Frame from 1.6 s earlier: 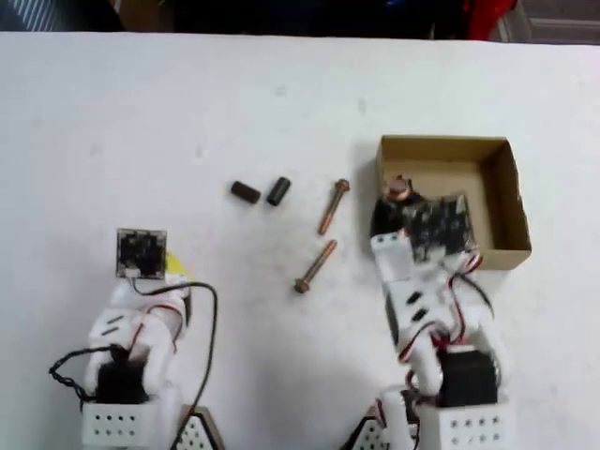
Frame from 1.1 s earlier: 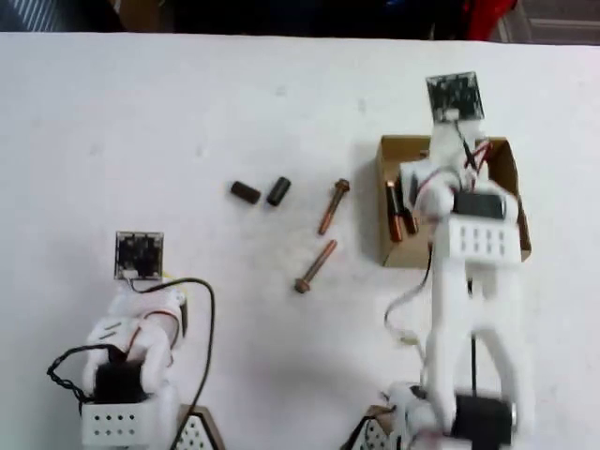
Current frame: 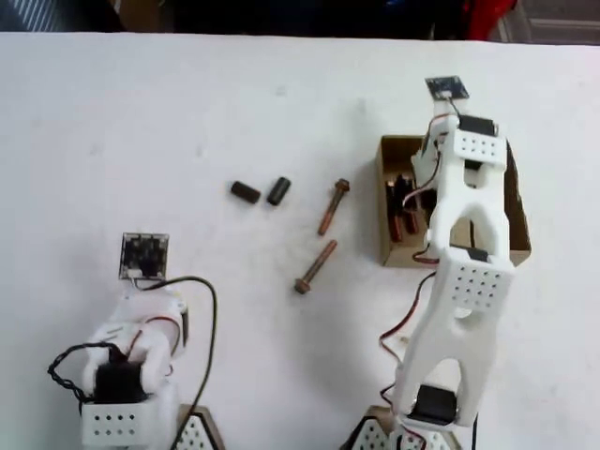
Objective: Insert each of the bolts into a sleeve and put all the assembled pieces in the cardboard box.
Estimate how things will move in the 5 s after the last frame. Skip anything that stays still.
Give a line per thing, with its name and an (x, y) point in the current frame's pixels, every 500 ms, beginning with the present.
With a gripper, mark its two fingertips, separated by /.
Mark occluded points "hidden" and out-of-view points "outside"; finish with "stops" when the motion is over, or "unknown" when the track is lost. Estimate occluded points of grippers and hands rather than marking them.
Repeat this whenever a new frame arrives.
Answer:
left gripper: (153, 283)/(169, 286) (153, 284)/(169, 286) (153, 284)/(169, 287) (153, 284)/(169, 287) (153, 284)/(169, 287) (153, 284)/(169, 287) (153, 284)/(169, 287) (153, 284)/(169, 287) (126, 286)/(142, 286) (122, 287)/(138, 286) (119, 287)/(135, 286)
right gripper: (415, 196)/(437, 197) (396, 177)/(419, 176) (364, 163)/(388, 160) (296, 168)/(319, 159) (299, 163)/(323, 154) (302, 158)/(327, 149) (292, 171)/(318, 158) (275, 192)/(297, 178) (247, 202)/(267, 186) (246, 203)/(264, 187) (244, 204)/(261, 188)

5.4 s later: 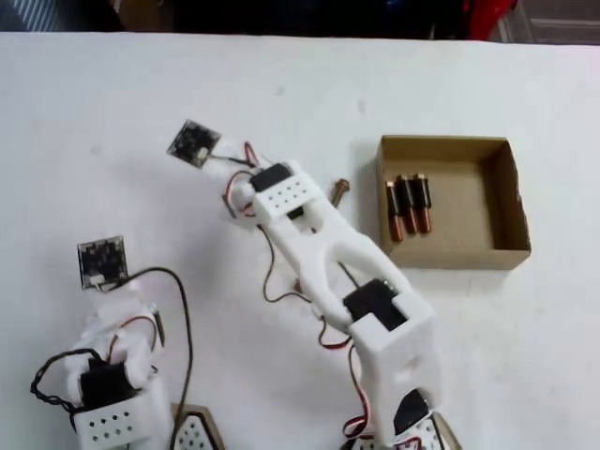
right gripper: (243, 204)/(259, 188) (241, 202)/(255, 187) (242, 201)/(254, 188) (244, 200)/(255, 188) (248, 201)/(258, 190) (247, 210)/(258, 198) (257, 239)/(268, 228) (268, 259)/(279, 247) (267, 266)/(278, 254) (265, 269)/(276, 257) (262, 269)/(274, 256)

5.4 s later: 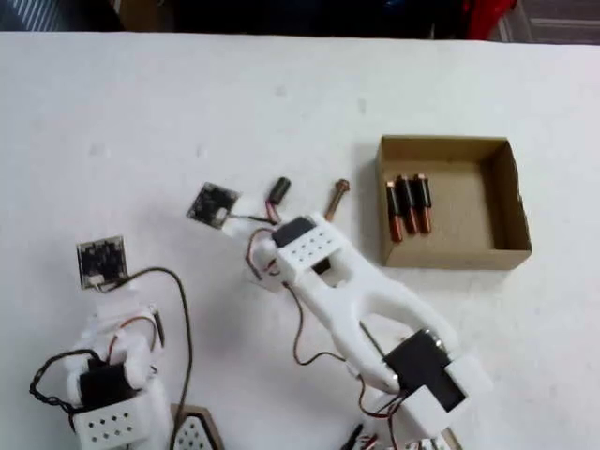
black sleeve: hidden hidden hidden hidden hidden hidden hidden hidden (362, 236) (364, 239) (383, 228)
left gripper: (116, 288)/(132, 286) (116, 288)/(132, 286) (116, 288)/(132, 286) (116, 288)/(132, 286) (116, 288)/(132, 286) (116, 288)/(132, 286) (115, 286)/(130, 284) (120, 281)/(135, 282) (129, 276)/(144, 280) (137, 269)/(151, 277) (158, 261)/(171, 269)
right gripper: (261, 269)/(273, 255) (261, 268)/(272, 255) (261, 267)/(272, 255) (261, 257)/(271, 246) (259, 241)/(270, 230) (267, 213)/(282, 201) (319, 236)/(335, 227) (346, 235)/(364, 229) (353, 238)/(372, 233) (354, 241)/(373, 236) (374, 229)/(393, 226)

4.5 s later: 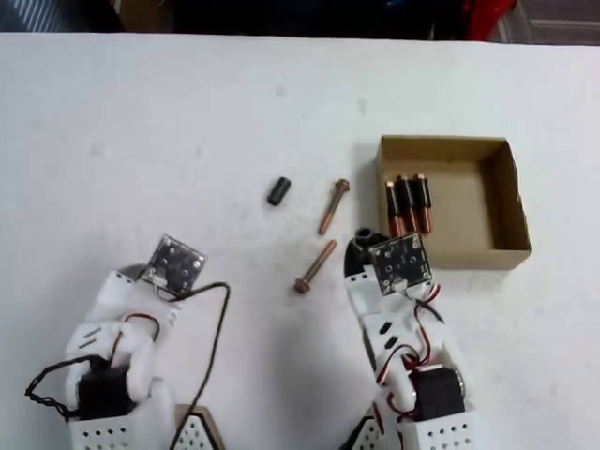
black sleeve: (364, 239) (383, 228) (403, 216) (421, 207) (433, 209) (445, 210) stops
copper bolt: (334, 206) (334, 206) (334, 206) (334, 206) (334, 206) (334, 206) (334, 206) (336, 208) (340, 211) (345, 215) (347, 216)
left gripper: (137, 269)/(151, 277) (158, 261)/(171, 269) (178, 252)/(192, 261) (204, 241)/(217, 251) (247, 221)/(262, 232) (291, 200)/(308, 212) (310, 193)/(327, 205) (319, 193)/(336, 204) (324, 196)/(341, 207) (329, 199)/(346, 210) (332, 203)/(350, 214)
right gripper: (354, 241)/(373, 236) (374, 229)/(393, 226) (394, 217)/(413, 215) (412, 207)/(431, 206) (424, 207)/(443, 207) (435, 207)/(455, 208) stops

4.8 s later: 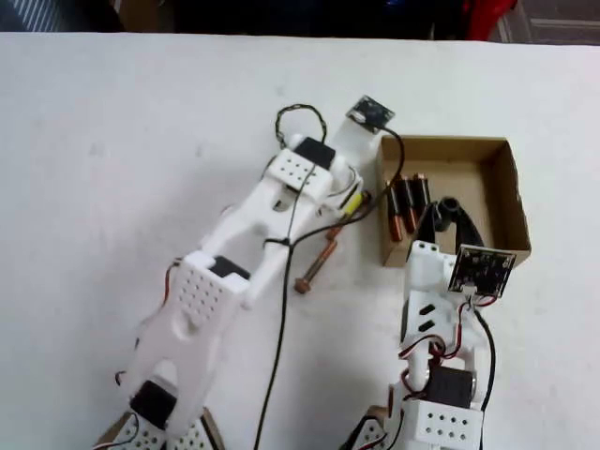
copper bolt: (348, 217) (346, 216) (345, 216) hidden (334, 212) (294, 208) (246, 222) (202, 257) (190, 273) stops
left gripper: (332, 202)/(349, 212) (332, 205)/(352, 217) (333, 209)/(354, 223) (335, 207)/(348, 217) (331, 203)/(343, 214) (293, 201)/(303, 213) (246, 214)/(257, 226) (202, 246)/(215, 255) (189, 261)/(201, 271) stops

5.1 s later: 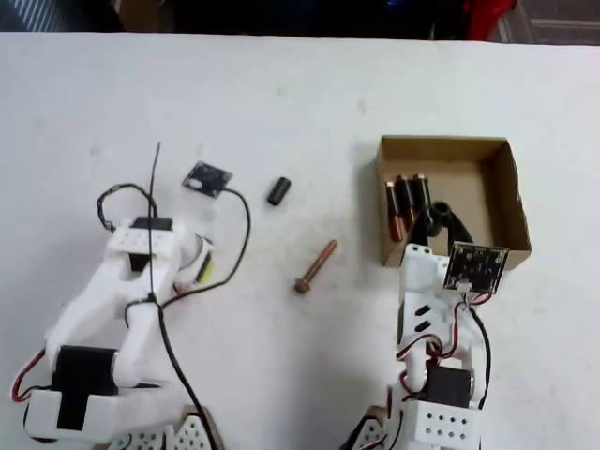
black sleeve: (438, 216) (438, 216) (438, 216) (438, 216) (422, 217) (382, 220) (342, 222) (299, 233) (285, 240) (278, 243) (277, 246)
copper bolt: (190, 276) (190, 276) (192, 273) (192, 272) (193, 265) (193, 248) (194, 231) (202, 208) (226, 183) (268, 184) (273, 186)
left gripper: (187, 265)/(200, 275) (186, 265)/(203, 276) (189, 254)/(207, 263) (193, 254)/(207, 263) (194, 248)/(207, 256) (193, 234)/(205, 241) (191, 220)/(204, 225) (197, 200)/(210, 203) (217, 180)/(237, 185) (260, 179)/(280, 186) (265, 182)/(285, 188)
right gripper: (428, 212)/(448, 213) (428, 212)/(448, 213) (428, 212)/(448, 213) (428, 212)/(448, 213) (412, 213)/(432, 213) (372, 218)/(392, 215) (332, 222)/(351, 216) (289, 234)/(308, 225) (275, 242)/(294, 231) (269, 244)/(287, 232) (268, 247)/(286, 235)

